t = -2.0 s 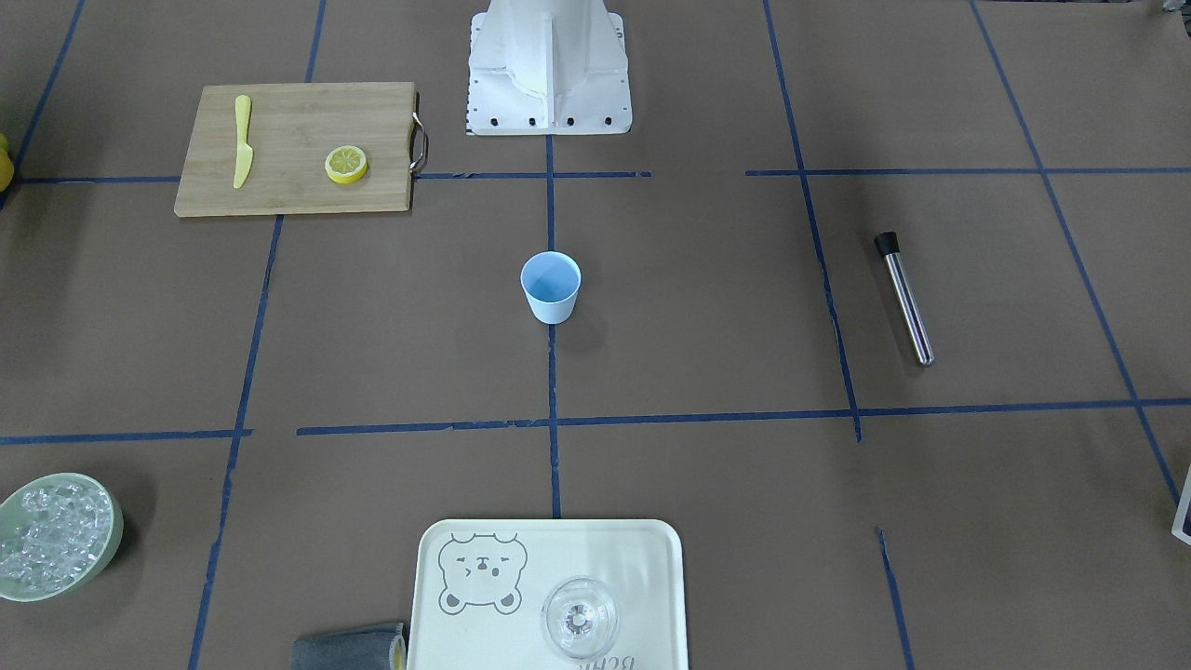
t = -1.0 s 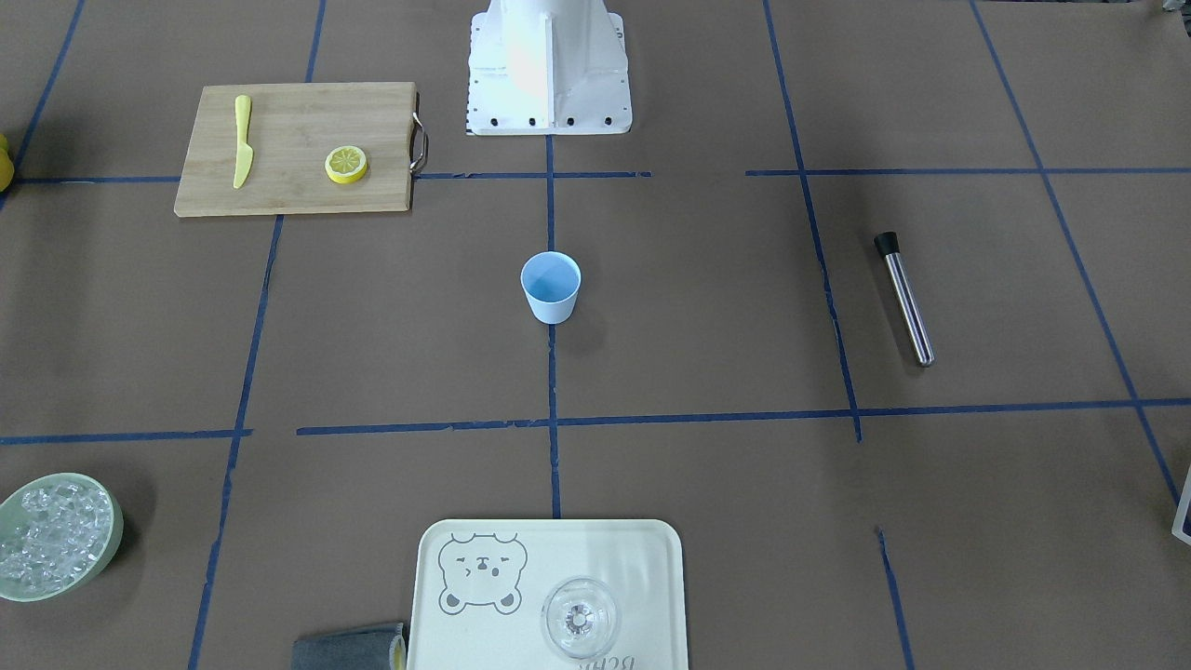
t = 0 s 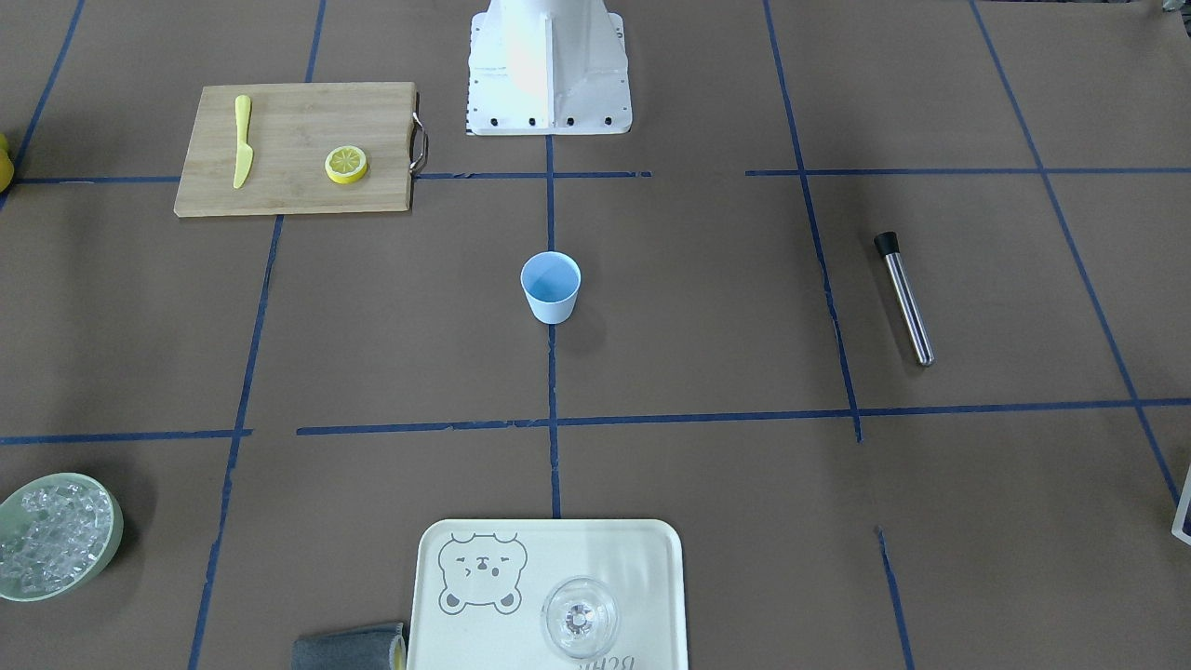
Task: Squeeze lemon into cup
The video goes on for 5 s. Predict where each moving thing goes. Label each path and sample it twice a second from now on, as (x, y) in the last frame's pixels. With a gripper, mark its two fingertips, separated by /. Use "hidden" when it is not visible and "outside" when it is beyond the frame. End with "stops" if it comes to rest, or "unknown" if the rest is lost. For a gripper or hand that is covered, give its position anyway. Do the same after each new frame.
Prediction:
robot's right gripper: outside (154, 204)/(75, 222) (315, 175)/(246, 182) (376, 156)/(315, 160) (381, 163)/(321, 166) (381, 166)/(322, 169) (378, 169)/(320, 171) (374, 173)/(322, 175) (373, 174)/(327, 176) (372, 175)/(331, 176) (381, 162)/(340, 165)

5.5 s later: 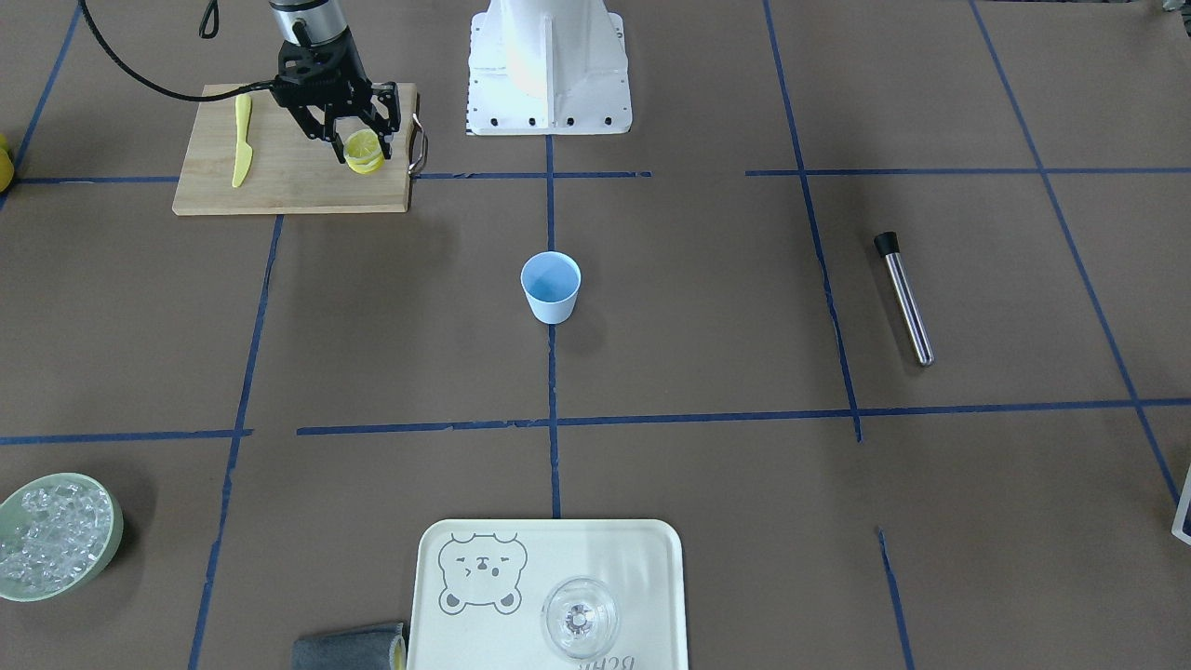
lemon half: (365, 151) (417, 175) (470, 199) (523, 223) (537, 243) (547, 263) (551, 281) stops
robot's left gripper: outside outside outside outside outside outside outside outside outside outside (1178, 301)/(1098, 262)
robot's right gripper: (389, 160)/(348, 164) (424, 167)/(382, 169) (484, 193)/(440, 191) (546, 236)/(499, 232) (576, 275)/(530, 269) (575, 285)/(530, 279) (582, 280)/(525, 273) (583, 275)/(511, 272) (456, 316)/(373, 327) (143, 372)/(38, 400) outside

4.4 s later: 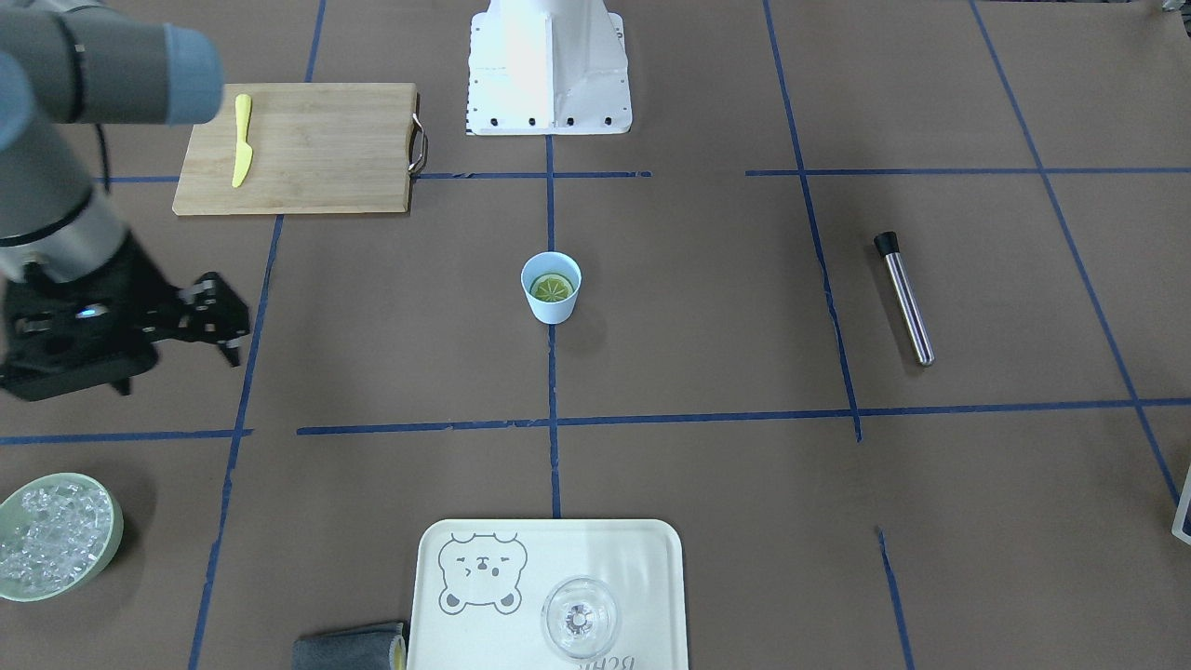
steel muddler with black tip: (904, 298) (904, 298) (904, 298) (904, 298) (904, 298) (903, 297) (900, 295) (884, 294) (826, 295) (767, 296) (679, 265)
robot's left gripper: outside outside/(1149, 260) (1077, 316)/(1004, 293) (998, 330)/(947, 328) (936, 335)/(890, 336) (933, 344)/(891, 345) (920, 346)/(900, 347) (909, 346)/(891, 345) (845, 386)/(822, 379) (775, 350)/(753, 332) (677, 274)/(660, 251)
robot's right gripper: (226, 364)/(126, 390) outside outside outside outside outside outside outside outside outside outside

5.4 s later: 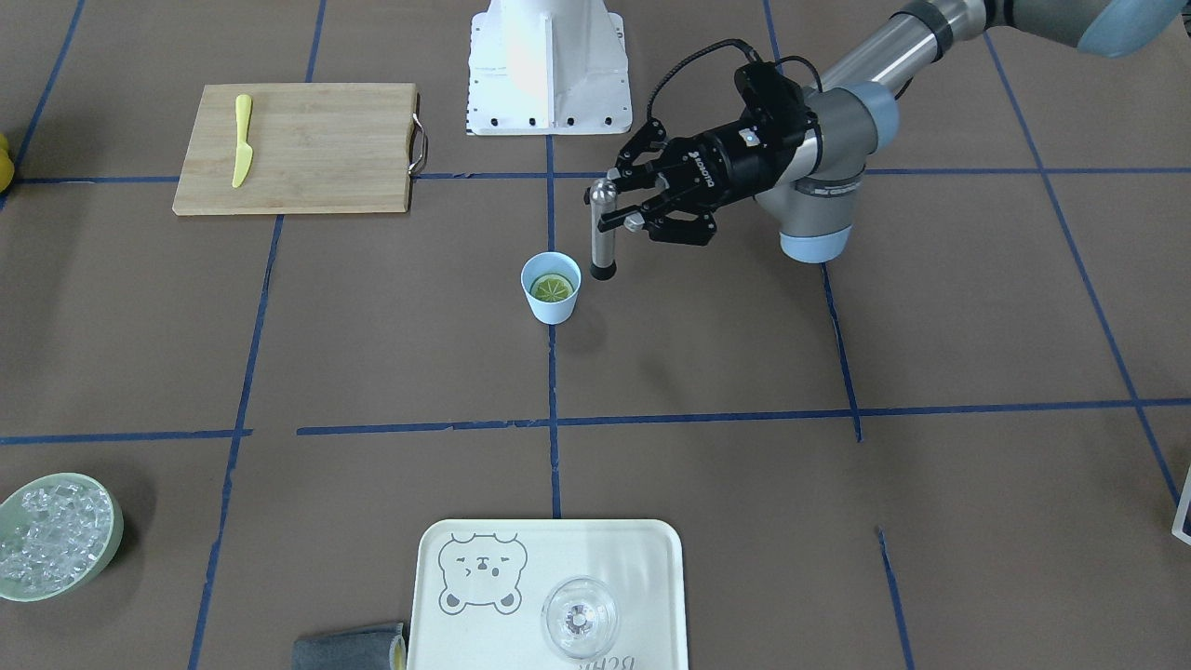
steel muddler with black tip: (603, 231) (567, 236) (532, 242) (539, 244) (546, 247) (559, 251) (573, 255) (588, 259) (659, 296) (760, 349) (869, 329)
robot's left gripper: (597, 224)/(585, 201) (539, 210)/(528, 188) (523, 226)/(511, 206) (530, 228)/(519, 209) (536, 232)/(525, 213) (536, 235)/(525, 217) (535, 212)/(523, 193) (570, 221)/(554, 200) (631, 327)/(611, 311) (753, 391)/(733, 378) (883, 381)/(859, 372)

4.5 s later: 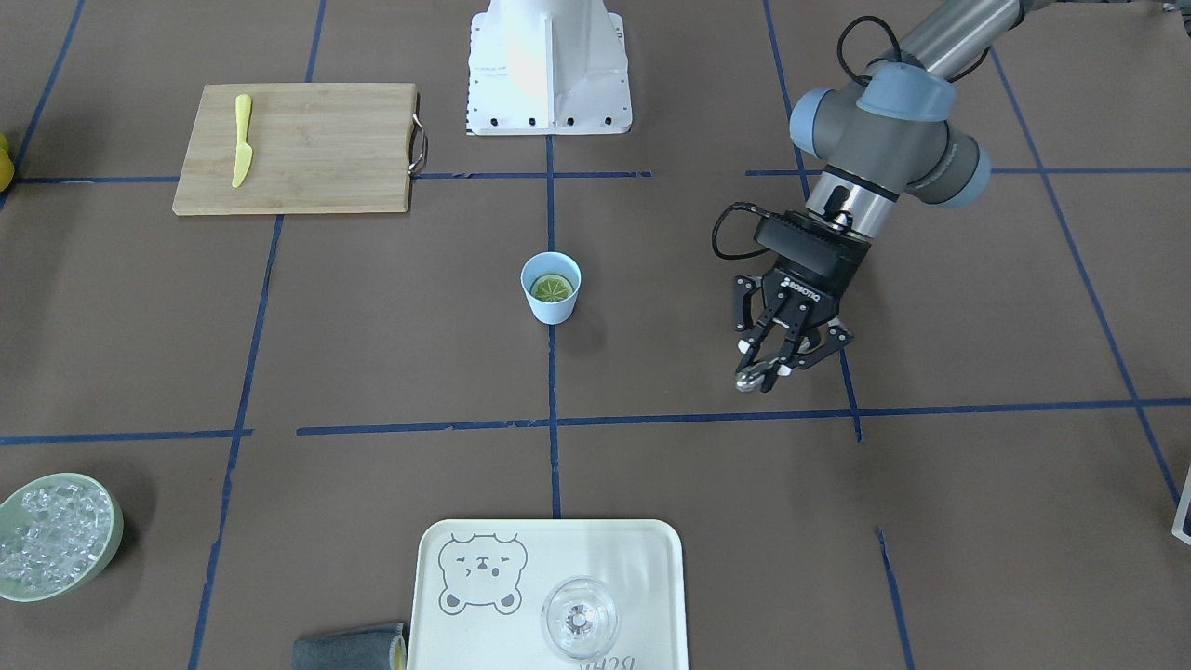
steel muddler with black tip: (765, 352) (874, 328) (919, 308) (918, 295) (910, 304) (901, 312) stops
robot's left gripper: (759, 391)/(739, 378) (888, 380)/(864, 372) (938, 343)/(915, 343) (943, 345)/(923, 347) (940, 353)/(919, 355) (924, 359)/(902, 361) (949, 336)/(879, 332) (1174, 326)/(1086, 308) outside outside outside

